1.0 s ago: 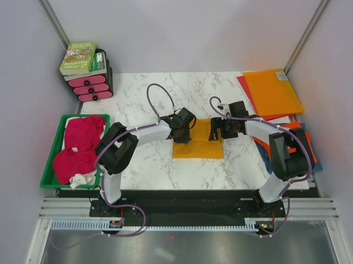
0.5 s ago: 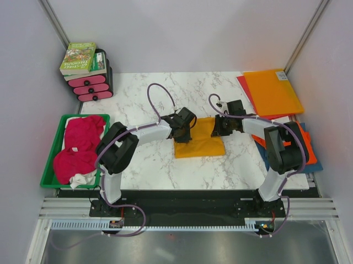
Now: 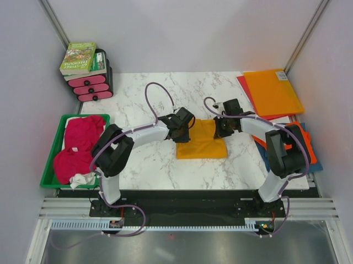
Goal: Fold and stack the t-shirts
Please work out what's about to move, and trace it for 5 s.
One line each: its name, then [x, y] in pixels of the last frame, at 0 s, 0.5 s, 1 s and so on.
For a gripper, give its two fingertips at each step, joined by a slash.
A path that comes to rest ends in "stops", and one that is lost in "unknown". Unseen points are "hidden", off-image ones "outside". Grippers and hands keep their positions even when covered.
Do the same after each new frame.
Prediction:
folded yellow t-shirt: [201, 139] [217, 128] [237, 119] [257, 116] [269, 112] [271, 124] [274, 139] [278, 142] [280, 143] [282, 144] [283, 144]
robot's left gripper: [185, 141]/[187, 141] [179, 138]/[181, 138] [177, 147]/[178, 147] [179, 150]/[180, 150] [182, 155]/[183, 155] [184, 158]/[185, 158] [184, 159]/[185, 159] [184, 161]/[185, 161] [184, 162]/[185, 162] [184, 164]/[185, 164] [188, 167]/[189, 167]
robot's right gripper: [216, 137]/[216, 137] [226, 118]/[226, 118] [241, 111]/[241, 111] [265, 109]/[265, 109] [277, 107]/[277, 107] [278, 118]/[278, 118] [282, 132]/[282, 132] [294, 134]/[294, 134] [300, 141]/[300, 141] [301, 146]/[301, 146] [306, 127]/[314, 129]

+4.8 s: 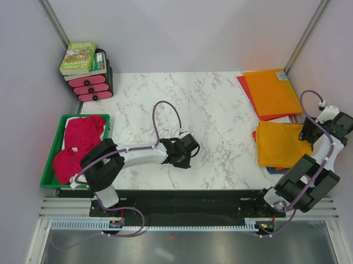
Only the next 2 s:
robot's right gripper: [300, 135]/[313, 138] [302, 131]/[302, 131] [298, 136]/[298, 136] [282, 110]/[300, 109] unknown

